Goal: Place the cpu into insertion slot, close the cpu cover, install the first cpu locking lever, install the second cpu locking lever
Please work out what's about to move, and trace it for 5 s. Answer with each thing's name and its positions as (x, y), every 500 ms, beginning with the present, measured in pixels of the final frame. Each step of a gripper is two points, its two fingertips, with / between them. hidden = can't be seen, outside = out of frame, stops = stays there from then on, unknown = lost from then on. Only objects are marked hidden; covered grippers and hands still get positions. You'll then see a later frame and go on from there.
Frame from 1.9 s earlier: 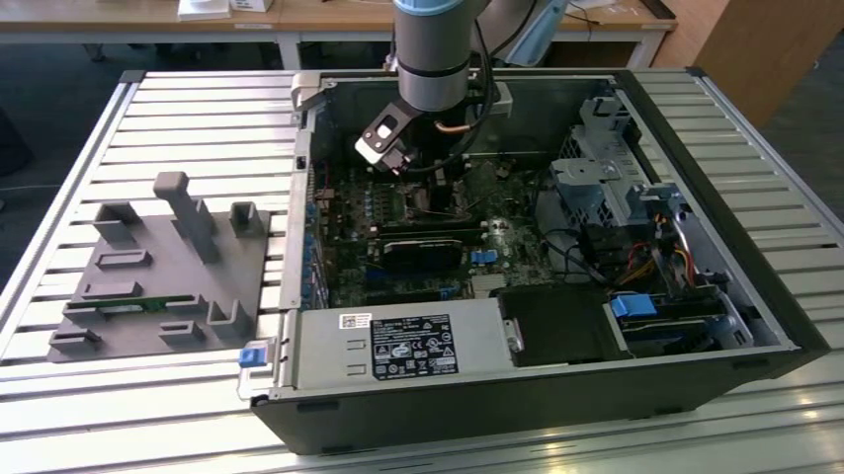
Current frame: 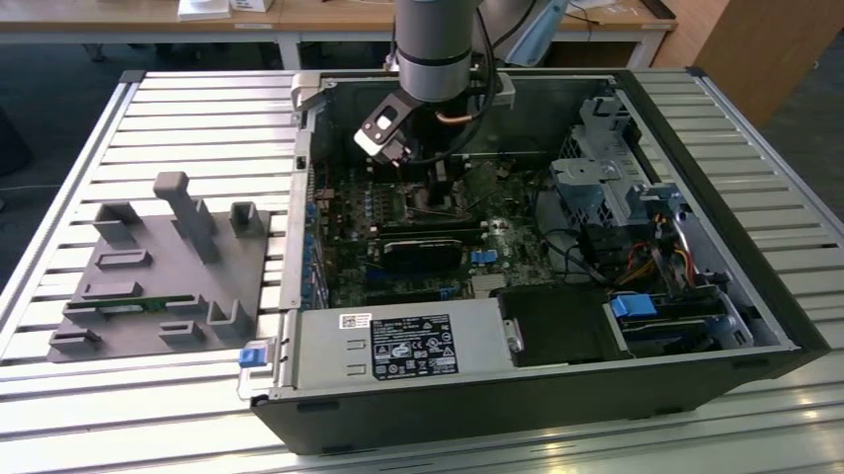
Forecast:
gripper: (435, 206)/(432, 188) (434, 201)/(433, 194) (434, 198)/(434, 196) (434, 197)/(434, 196) (434, 197)/(434, 196) (434, 196)/(434, 195) (434, 192)/(434, 191) (435, 185)/(435, 184) stops

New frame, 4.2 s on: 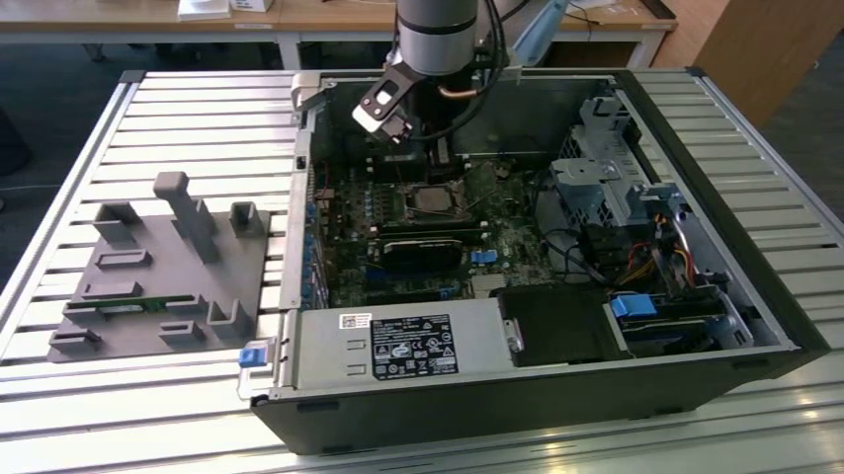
gripper: (436, 182)/(435, 181) (436, 184)/(435, 183) (437, 185)/(437, 184) (447, 185)/(446, 183) (447, 181)/(447, 180) (448, 176)/(448, 175) (457, 176)/(456, 174) (458, 175)/(457, 174) (458, 171)/(458, 169) (459, 168)/(459, 167) (465, 168)/(465, 166)

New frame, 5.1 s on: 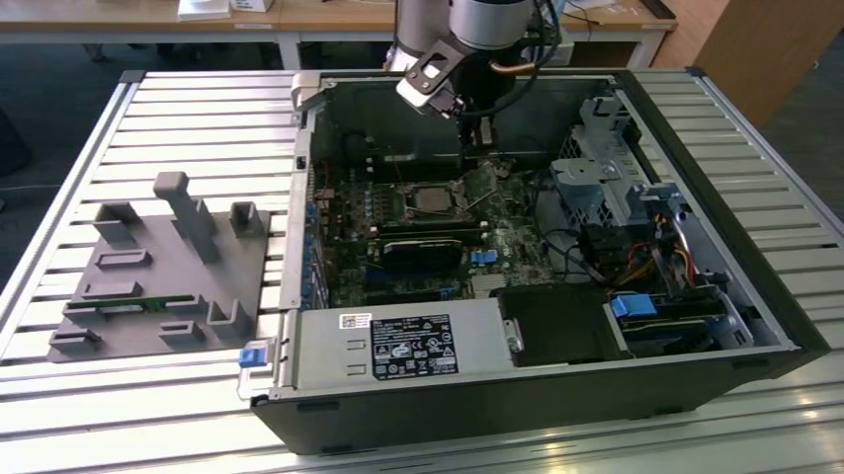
gripper: (467, 168)/(466, 166) (474, 167)/(474, 166) (479, 167)/(479, 166) (487, 168)/(487, 167) (492, 168)/(491, 167) (497, 168)/(497, 167) (502, 168)/(502, 167) stops

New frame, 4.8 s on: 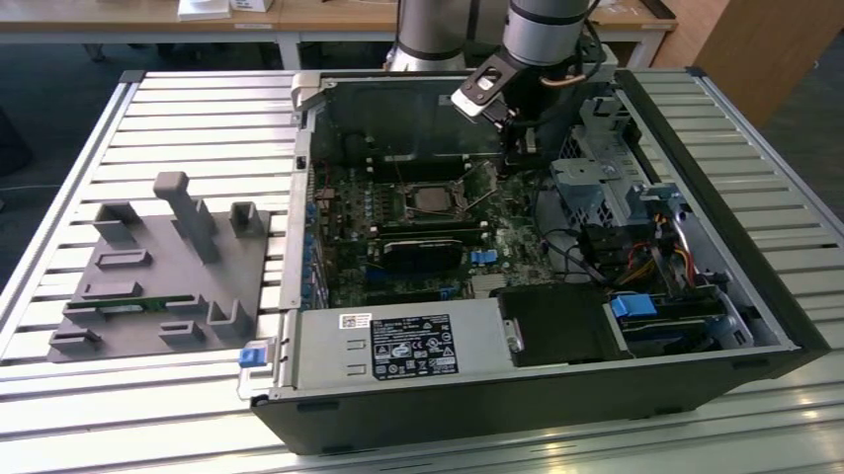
metal CPU locking lever: (480, 200) (478, 199) (476, 198) (476, 198) (475, 198) (473, 197) (470, 195) (467, 194) (463, 193) (458, 192) (456, 192)
gripper: (506, 173)/(505, 172) (501, 174)/(500, 173) (497, 174)/(497, 173) (496, 174)/(496, 173) (495, 174)/(495, 173) (493, 174)/(493, 173) (489, 174)/(489, 173) (483, 175)/(483, 173) (473, 175)/(473, 174) (467, 176)/(467, 175) (466, 177)/(466, 175)

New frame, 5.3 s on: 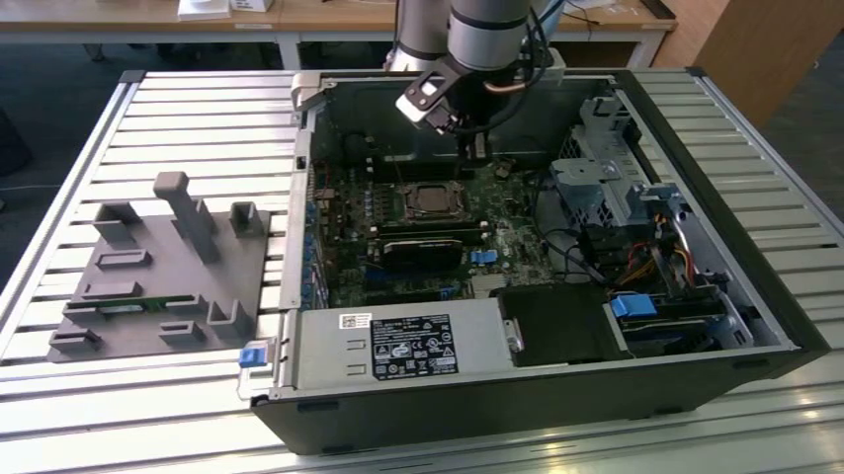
gripper: (464, 178)/(464, 177) (461, 180)/(461, 179) (458, 180)/(458, 179) (451, 181)/(450, 180) (446, 181)/(445, 180) (441, 181)/(441, 180) (439, 181)/(439, 180) stops

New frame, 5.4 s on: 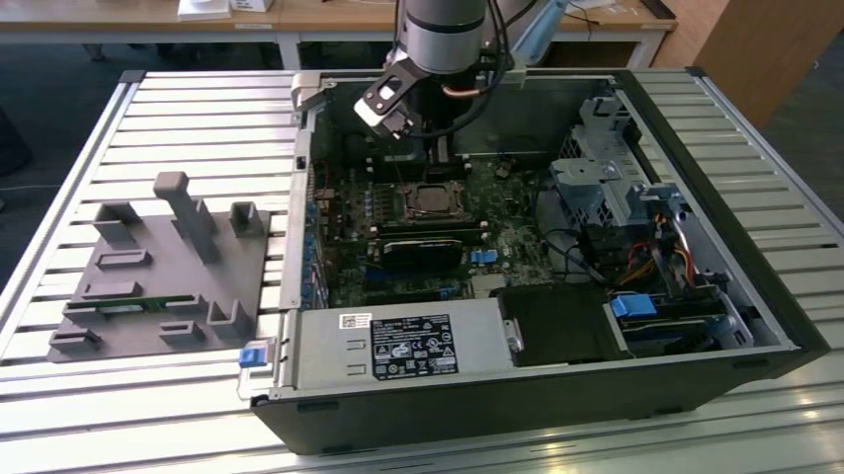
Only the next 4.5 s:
gripper: (433, 181)/(433, 180) (434, 179)/(434, 178) (434, 173)/(434, 172) (435, 164)/(435, 162) stops

